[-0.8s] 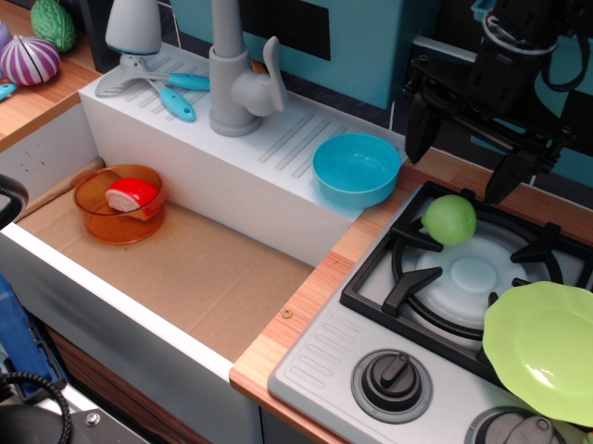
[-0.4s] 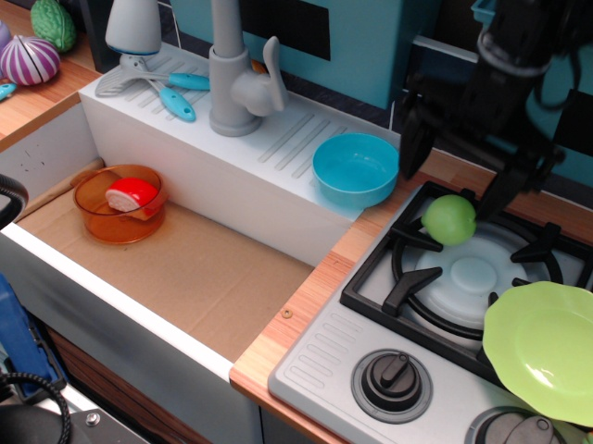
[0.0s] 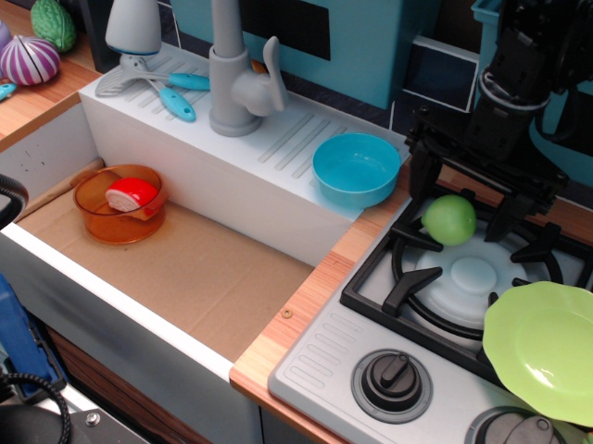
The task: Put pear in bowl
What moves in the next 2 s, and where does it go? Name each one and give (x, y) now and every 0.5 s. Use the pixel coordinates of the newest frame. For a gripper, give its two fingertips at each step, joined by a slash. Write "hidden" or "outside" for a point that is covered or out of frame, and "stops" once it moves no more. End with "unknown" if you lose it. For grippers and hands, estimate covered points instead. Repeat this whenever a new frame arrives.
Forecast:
green toy pear: (449, 220) (451, 221) (439, 191) (393, 160) (345, 133)
black robot gripper: (416, 202)/(489, 241) (414, 224)/(474, 254) (404, 196)/(458, 228) (362, 161)/(409, 195) (318, 133)/(357, 167)

